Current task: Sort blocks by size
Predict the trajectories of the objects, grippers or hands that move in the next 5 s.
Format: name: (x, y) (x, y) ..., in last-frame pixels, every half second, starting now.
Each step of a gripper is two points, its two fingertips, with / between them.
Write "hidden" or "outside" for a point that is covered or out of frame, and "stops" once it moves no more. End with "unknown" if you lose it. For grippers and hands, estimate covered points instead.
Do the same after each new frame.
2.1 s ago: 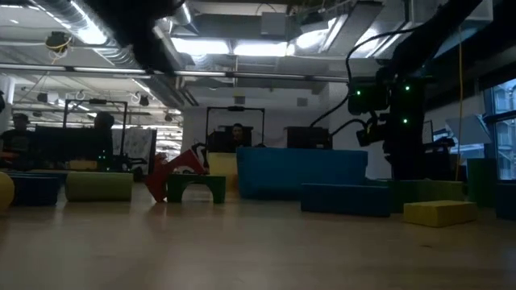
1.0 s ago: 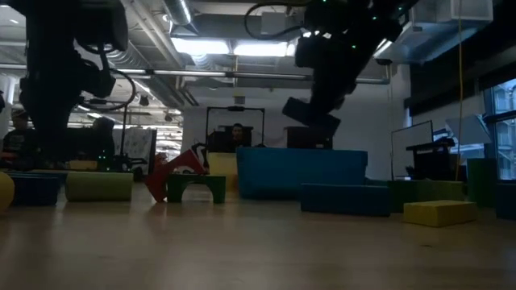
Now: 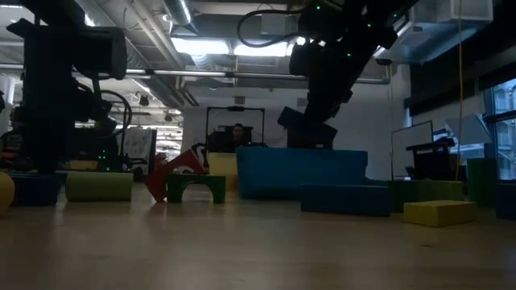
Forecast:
blue rectangular block: (44, 183) (44, 183) (52, 179) (120, 140) (225, 109) (268, 147) hidden hidden hidden hidden hidden
light green block: (434, 194) (434, 194) (434, 194) (434, 194) (434, 194) (434, 194) (434, 192) (436, 181) (438, 170) (362, 128) (273, 97)
robot's left gripper: (45, 170)/(50, 173) (35, 176)/(43, 180) (47, 179)/(48, 179) (128, 140)/(129, 139) (243, 80)/(244, 76) (266, 123)/(271, 117) (270, 95)/(276, 86) (255, 70)/(259, 60) (230, 62)/(231, 53) (230, 60)/(230, 50) (217, 69)/(216, 58)
robot's right gripper: (301, 131)/(301, 133) (313, 125)/(313, 130) (353, 97)/(350, 101) (391, 94)/(389, 101) (418, 138)/(420, 143) (416, 140)/(416, 144) (427, 161)/(425, 161) (434, 201)/(431, 196) (433, 178)/(431, 177) (355, 102)/(354, 102) (268, 103)/(269, 102)

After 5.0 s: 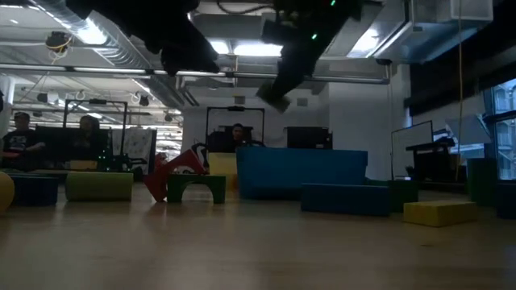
red arch block: (173, 175) (173, 175) (173, 175) (175, 175) (179, 175) (182, 175) (185, 175) (187, 171) (204, 147) (234, 101) hidden
dark green arch block: (196, 188) (196, 188) (196, 188) (197, 188) (200, 188) (202, 188) (204, 188) (206, 188) (212, 188) stops
robot's left gripper: (217, 69)/(216, 58) (187, 94)/(182, 84) (180, 138)/(175, 133) (179, 144)/(175, 138) (179, 162)/(175, 159) (186, 152)/(182, 146) (193, 149)/(187, 144) (198, 172)/(192, 170) (212, 139)/(210, 135) (241, 101)/(244, 100) (235, 117)/(239, 118)
robot's right gripper: (268, 103)/(269, 102) (267, 128)/(268, 126) (283, 106)/(284, 104) (283, 106)/(284, 104) (288, 109)/(289, 108) (289, 110)/(289, 108) (293, 112)/(293, 110) (295, 113)/(295, 111) (311, 85)/(311, 87) (296, 86)/(295, 91) (263, 80)/(263, 86)

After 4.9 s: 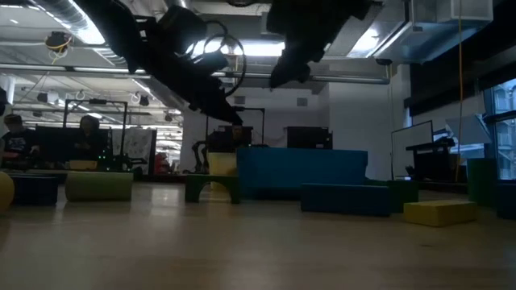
dark green arch block: (212, 188) (212, 188) (212, 188) (212, 188) (212, 188) (212, 188) (212, 188) (212, 188) (218, 178) (226, 142) (235, 106)
robot's left gripper: (237, 122)/(241, 123) (203, 102)/(207, 100) (183, 89)/(186, 83) (183, 88)/(186, 82) (174, 86)/(170, 73) (190, 92)/(180, 74) (209, 159)/(200, 152) (202, 197)/(194, 197) (202, 188)/(196, 187) (230, 87)/(226, 80) (230, 114)/(231, 116)
robot's right gripper: (272, 79)/(271, 85) (226, 73)/(226, 88) (206, 130)/(210, 138) (207, 146)/(210, 148) (212, 116)/(213, 122) (285, 84)/(279, 91) (327, 51)/(322, 57) (356, 35)/(355, 38) (367, 76)/(376, 90) (378, 109)/(394, 121) (359, 108)/(381, 123)

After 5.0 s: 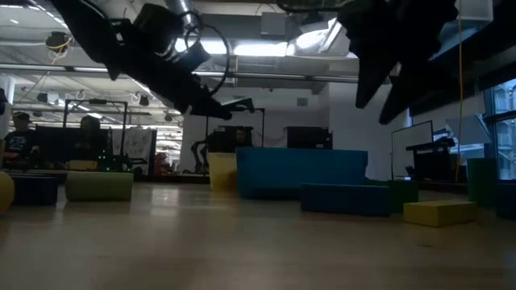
dark green arch block: (391, 196) (391, 196) (392, 196) (389, 186) (355, 120) (303, 87) (272, 102) hidden hidden hidden hidden
light green cylinder: (99, 187) (99, 187) (99, 187) (99, 187) (99, 187) (99, 187) (99, 187) (99, 187) (99, 187) (108, 184) (152, 143)
robot's left gripper: (230, 114)/(231, 116) (233, 124)/(237, 127) (237, 85)/(240, 86) (207, 31)/(207, 23) (170, 73)/(165, 62) (145, 78)/(135, 60) (132, 96)/(119, 75) (115, 125)/(100, 113) (110, 176)/(96, 175) (115, 198)/(101, 201) (160, 154)/(156, 151)
robot's right gripper: (359, 108)/(381, 123) (379, 145)/(411, 157) (378, 193)/(409, 198) (386, 203)/(404, 205) (388, 125)/(400, 130) (292, 89)/(300, 89) (273, 109)/(280, 110) (274, 112)/(284, 115) (284, 103)/(290, 108) (327, 66)/(325, 79) (379, 88)/(380, 98)

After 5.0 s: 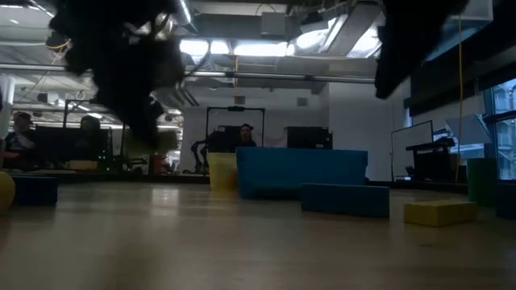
light green cylinder: (152, 143) (239, 72) (243, 112) hidden hidden hidden hidden hidden hidden hidden hidden
long blue rectangular block: (345, 200) (345, 200) (345, 200) (345, 200) (345, 200) (329, 154) (317, 118) hidden hidden hidden hidden
robot's left gripper: (160, 154)/(156, 151) (245, 78)/(248, 76) (246, 114)/(251, 114) (245, 128)/(252, 128) (246, 109)/(255, 108) (233, 67)/(239, 60) (178, 73)/(172, 60) (146, 68)/(131, 49) (105, 106)/(78, 93) (78, 152)/(42, 148) (74, 164)/(36, 162)
robot's right gripper: (379, 88)/(380, 98) (365, 150)/(371, 156) (364, 169)/(370, 170) (346, 157)/(355, 162) (348, 187)/(356, 187) (343, 197)/(346, 196) (310, 108)/(311, 107) (297, 129)/(299, 127) (296, 137)/(299, 135) stops

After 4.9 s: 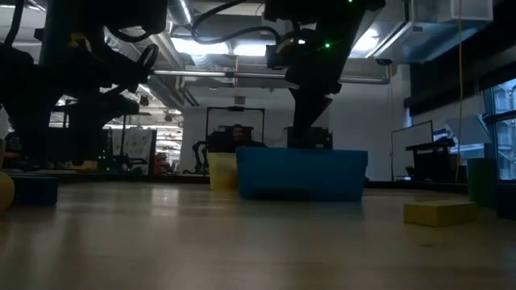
flat dark blue block: (34, 188) (34, 188) (34, 188) (34, 188) (50, 182) (150, 144) (281, 106) hidden hidden hidden hidden
robot's left gripper: (75, 163)/(38, 161) (65, 172)/(26, 171) (70, 173)/(31, 172) (60, 192)/(21, 194) (62, 190)/(56, 191) (166, 137)/(163, 137) (304, 91)/(304, 90) (296, 101)/(301, 102) (247, 75)/(247, 72) (213, 76)/(210, 71) (199, 81)/(194, 78)
robot's right gripper: (296, 137)/(299, 135) (296, 137)/(299, 135) (297, 138)/(300, 137) (305, 141)/(307, 139) (326, 129)/(327, 127) (376, 86)/(377, 87) (435, 54)/(428, 59) outside/(463, 0) (452, 42)/(435, 58) (448, 151)/(425, 151) (470, 189)/(415, 183)

